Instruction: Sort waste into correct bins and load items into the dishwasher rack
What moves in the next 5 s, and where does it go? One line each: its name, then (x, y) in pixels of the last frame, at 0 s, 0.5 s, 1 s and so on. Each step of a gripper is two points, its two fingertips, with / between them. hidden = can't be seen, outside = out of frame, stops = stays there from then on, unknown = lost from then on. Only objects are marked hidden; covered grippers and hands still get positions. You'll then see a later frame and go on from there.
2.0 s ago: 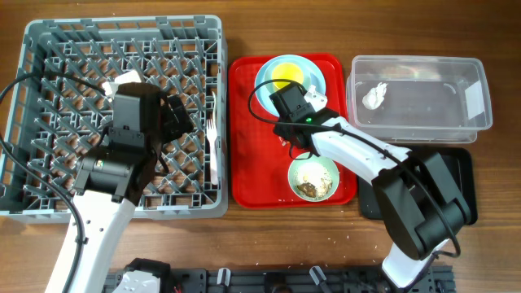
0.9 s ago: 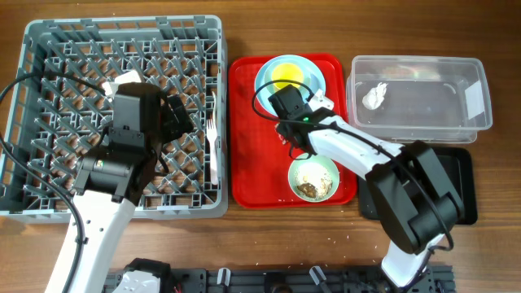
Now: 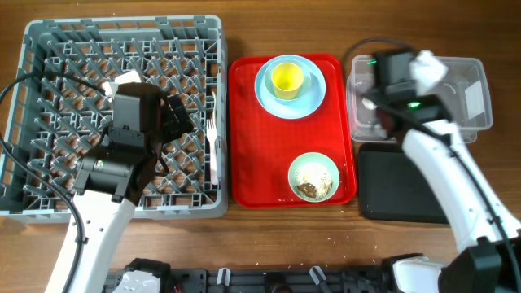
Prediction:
green bowl: (313, 177) (313, 177) (313, 177) (313, 177) (303, 175) (288, 170) (282, 167) (281, 164) (284, 167) stops
rice and food scraps: (313, 181) (313, 181) (313, 181) (313, 181) hidden hidden (282, 170) (281, 168) (284, 170) stops
robot's left gripper: (133, 122)/(177, 105) (133, 122)/(177, 105) (144, 109)/(186, 93) (320, 182)/(321, 182) (302, 168)/(302, 168) (267, 144)/(275, 147) (301, 178)/(311, 182) (304, 175)/(304, 175) (308, 174)/(308, 174) (277, 142)/(302, 149) (190, 103)/(233, 97)
robot's right gripper: (399, 92)/(399, 92) (407, 83)/(439, 111) (407, 83)/(439, 111) (406, 83)/(439, 111) (406, 83)/(439, 111) (406, 83)/(439, 111) (406, 83)/(439, 111) (406, 83)/(439, 111) (406, 83)/(439, 111) (406, 83)/(439, 111) (321, 121)/(327, 127)

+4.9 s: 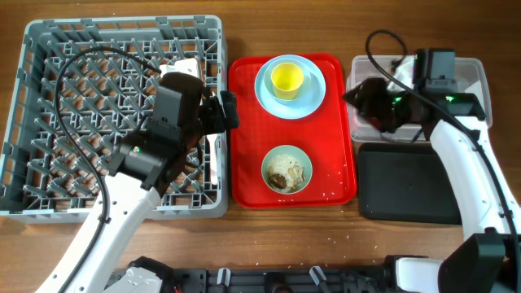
green bowl: (287, 169) (287, 169) (287, 169) (313, 163) (358, 151) (392, 150) (423, 147) (419, 150) (409, 135) (351, 134) (289, 161)
rice and food scraps: (286, 173) hidden hidden hidden hidden (393, 185) (405, 186) (407, 187) (409, 187) (412, 184) (415, 181)
robot's right gripper: (343, 98)/(357, 111) (269, 193)/(270, 193) (263, 180)/(273, 176) (266, 175)/(267, 175) (331, 147)/(332, 147) (394, 141)/(394, 141) (435, 146)/(435, 146) (438, 144)/(438, 144) (443, 140)/(442, 141) (343, 119)/(343, 119) (288, 155)/(288, 155)

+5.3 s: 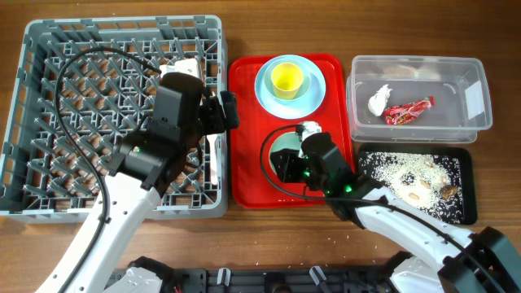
green bowl: (293, 155) (296, 151) (296, 151) (296, 151) (296, 152) (280, 148) (201, 66) (166, 21) (152, 34) (157, 35) (148, 30)
robot's left gripper: (190, 103)/(233, 97) (190, 103)/(233, 97) (191, 96)/(234, 90) (236, 131)/(242, 130) (267, 159)/(280, 159) (263, 157)/(263, 157) (163, 76)/(163, 76) (137, 19)/(137, 19) (137, 36)/(137, 36) (141, 50)/(155, 57) (158, 59)/(181, 55)
robot's right gripper: (271, 155)/(281, 156) (336, 144)/(379, 143) (335, 157)/(376, 153) (324, 165)/(363, 159) stops

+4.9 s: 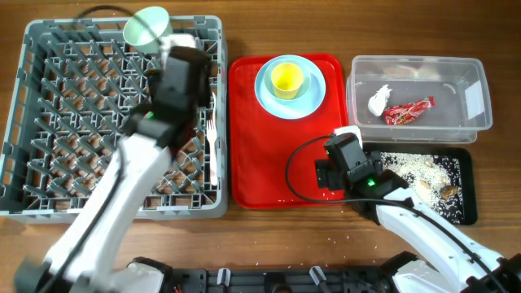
green bowl: (148, 30) (148, 30) (151, 31) (149, 32) (166, 37) (192, 53) (191, 71) (192, 76) stops
yellow cup: (287, 81) (287, 81) (287, 81) (287, 81) (287, 81) (287, 81) (287, 81) (287, 81) (287, 81) (287, 81) (246, 87)
robot's left gripper: (165, 72)/(193, 71) (119, 14)/(133, 6) (168, 20)/(178, 19) (172, 28)/(180, 28) (174, 9)/(174, 9) (202, 41)/(202, 41) (153, 66)/(152, 49) (232, 60)/(240, 60) (306, 74)/(318, 78) (299, 83)/(307, 85) (242, 36)/(242, 36)

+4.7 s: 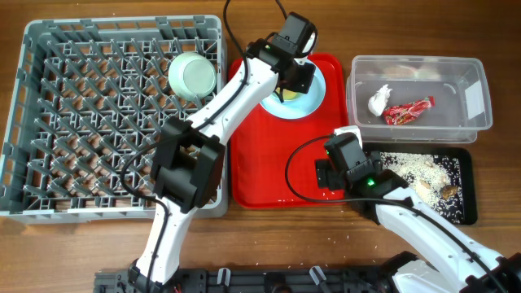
yellow cup: (287, 81) (219, 91) (189, 94) (169, 95) (150, 88) (169, 89) (162, 101) (154, 108) stops
light blue bowl: (287, 81) (287, 81) (287, 81) (287, 81) (287, 81) (287, 81) (287, 81) (287, 81) (287, 81) (287, 84) (284, 101)
light blue plate: (290, 87) (290, 87) (290, 87) (290, 87) (290, 87) (290, 87) (290, 87) (290, 87) (290, 87) (290, 91) (286, 108)
robot's left gripper: (302, 80)/(302, 80) (207, 72)/(207, 72) (184, 108)/(184, 107) (170, 103)/(170, 103) (135, 84)/(135, 84) (156, 76)/(156, 76) (145, 97)/(145, 94) (104, 100)/(111, 73) (266, 77)/(282, 78) (289, 115)/(297, 116) (266, 138)/(277, 140)

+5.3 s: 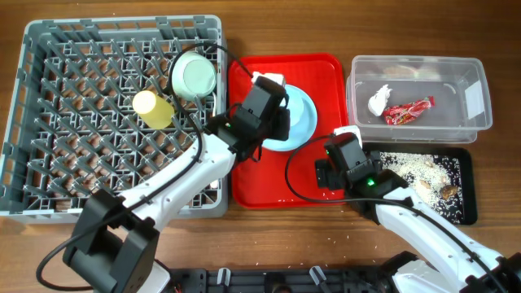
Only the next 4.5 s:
green bowl: (192, 76) (192, 76) (192, 76) (192, 76) (192, 76) (192, 76) (192, 76) (192, 76) hidden (183, 68)
light blue bowl: (280, 111) (279, 111) (239, 118) (204, 130) (198, 149) (197, 154) (192, 154) (186, 153) (187, 151) (187, 148)
robot's left gripper: (275, 114)/(285, 115) (298, 114)/(306, 116) (254, 76)/(254, 76) (211, 115)/(211, 114) (184, 147)/(186, 137) (205, 148)/(205, 148) (179, 159)/(179, 159) (194, 73)/(194, 73) (159, 60)/(159, 60) (145, 103)/(145, 103)

